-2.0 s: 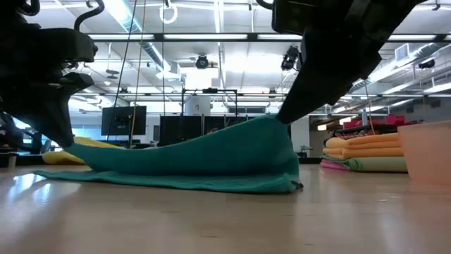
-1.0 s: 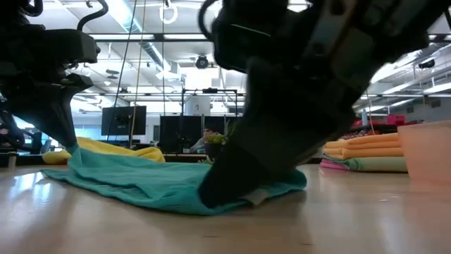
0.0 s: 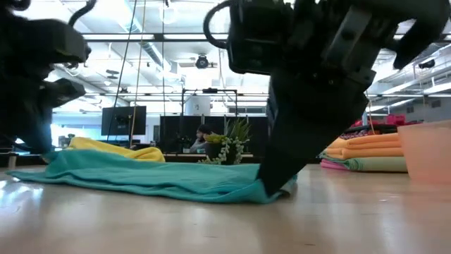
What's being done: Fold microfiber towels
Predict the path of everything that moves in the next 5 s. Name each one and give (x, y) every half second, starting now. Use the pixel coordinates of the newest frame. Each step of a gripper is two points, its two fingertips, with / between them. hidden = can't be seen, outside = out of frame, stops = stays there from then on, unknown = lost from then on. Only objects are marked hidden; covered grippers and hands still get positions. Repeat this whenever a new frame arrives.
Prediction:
teal microfiber towel: (161, 178) (163, 174) (165, 174) (167, 174) (162, 174) (152, 174) (149, 174) (146, 174) stops
robot's left gripper: (46, 151)/(45, 151) (37, 178)/(37, 178) (36, 178)/(36, 178) (35, 179)/(34, 179) (33, 178)/(32, 178) (15, 162)/(14, 162) (3, 159)/(3, 159) outside outside outside outside
robot's right gripper: (268, 216)/(268, 215) (272, 159)/(272, 159) (281, 180)/(281, 180) (298, 184)/(298, 184) (303, 199)/(303, 199) (304, 201)/(304, 201) (302, 201)/(302, 201) (302, 201)/(302, 201) (307, 203)/(307, 203) (297, 180)/(297, 180) (290, 177)/(290, 177)

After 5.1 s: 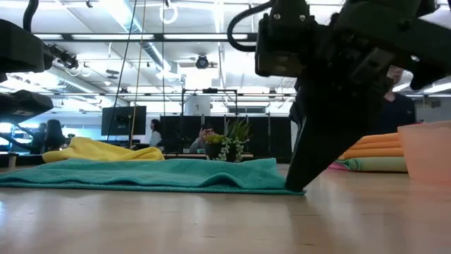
robot's left gripper: outside outside outside (27, 134)/(2, 133) (8, 184)/(6, 185) (4, 186)/(1, 187) (2, 187)/(1, 187) (2, 187)/outside (4, 187)/outside (4, 186)/outside (53, 127)/(47, 128)
robot's right gripper: (292, 187)/(292, 187) (294, 195)/(294, 195) (296, 197)/(296, 197) (294, 197)/(294, 197) (291, 194)/(290, 194) (281, 112)/(280, 120) (248, 153)/(249, 153) (269, 173)/(269, 173) (262, 150)/(262, 150) (274, 187)/(274, 187) (268, 159)/(268, 159)

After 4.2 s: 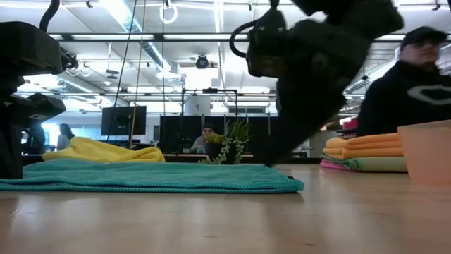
teal microfiber towel: (142, 177) (144, 178) (145, 179) (147, 179) (144, 181) (140, 182) (137, 183) (132, 190) (126, 196) (126, 196) (131, 191)
robot's left gripper: (1, 187)/outside outside (73, 158)/(73, 158) (55, 179)/(52, 179) outside (48, 172)/(46, 172) (11, 196)/(6, 196) outside (90, 165)/(86, 165) (84, 194)/(82, 194) (130, 172)/(129, 172)
robot's right gripper: (265, 162)/(265, 162) (279, 186)/(279, 186) (263, 163)/(263, 163) (279, 187)/(279, 187) (272, 173)/(272, 173) (216, 148)/(217, 148) (143, 192)/(143, 192) (175, 110)/(176, 110) (155, 128)/(155, 128) (234, 165)/(234, 165) (226, 174)/(226, 174)

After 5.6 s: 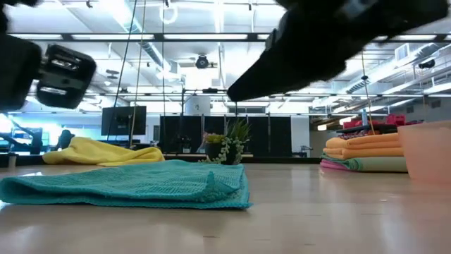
teal microfiber towel: (137, 186) (137, 186) (137, 186) (137, 186) (134, 186) (130, 186) (127, 186) (110, 186) (95, 190) (94, 189) (89, 183)
robot's left gripper: outside (17, 195)/outside (21, 198)/outside (28, 153)/outside (23, 175)/outside (33, 203)/outside (15, 231)/outside outside outside outside outside
robot's right gripper: (229, 97)/(229, 98) (201, 130)/(196, 131) (210, 157)/(197, 157) (226, 171)/(209, 171) (236, 222)/(217, 210) (229, 222)/(217, 211) (216, 212)/(214, 208) (224, 175)/(222, 175) (197, 103)/(192, 108) (193, 154)/(176, 151) (192, 251)/(184, 226)

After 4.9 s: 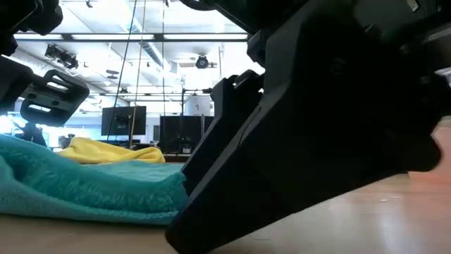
teal microfiber towel: (88, 188) (90, 165) (89, 137) (95, 124) (122, 142) (148, 160) (153, 166) (152, 169) (153, 169) stops
robot's left gripper: outside outside outside (62, 92)/(62, 92) (106, 123)/(106, 123) (127, 141)/(127, 141) (140, 138)/(137, 139) (140, 129)/(136, 129) (144, 167)/(144, 167) (159, 144)/(159, 144) (155, 88)/(154, 86)
robot's right gripper: outside/(183, 223) (185, 220)/(184, 219) (164, 99)/(164, 100) (170, 114)/(171, 114) (192, 124)/(192, 124) (215, 154)/(215, 154) (208, 156)/(213, 156) (193, 108)/(206, 114) (192, 148)/(193, 148) (214, 171)/(214, 171) (212, 168)/(212, 168)

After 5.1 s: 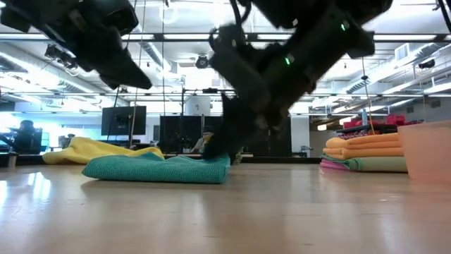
teal microfiber towel: (156, 169) (157, 169) (166, 169) (174, 169) (180, 169) stops
robot's left gripper: (149, 88)/(147, 85) (151, 138)/(150, 137) (147, 161)/(147, 161) (169, 130)/(169, 130) (159, 155)/(159, 155) (167, 124)/(167, 124) (146, 139)/(146, 139) (155, 158)/(154, 158) (129, 169)/(129, 169) (133, 111)/(132, 111) (153, 145)/(152, 145)
robot's right gripper: (208, 158)/(208, 158) (210, 145)/(210, 145) (217, 162)/(217, 162) (214, 142)/(214, 142) (202, 136)/(202, 136) (211, 134)/(211, 134) (207, 137)/(207, 137) (189, 124)/(189, 124) (222, 172)/(222, 172) (240, 135)/(240, 135) (226, 135)/(226, 135)

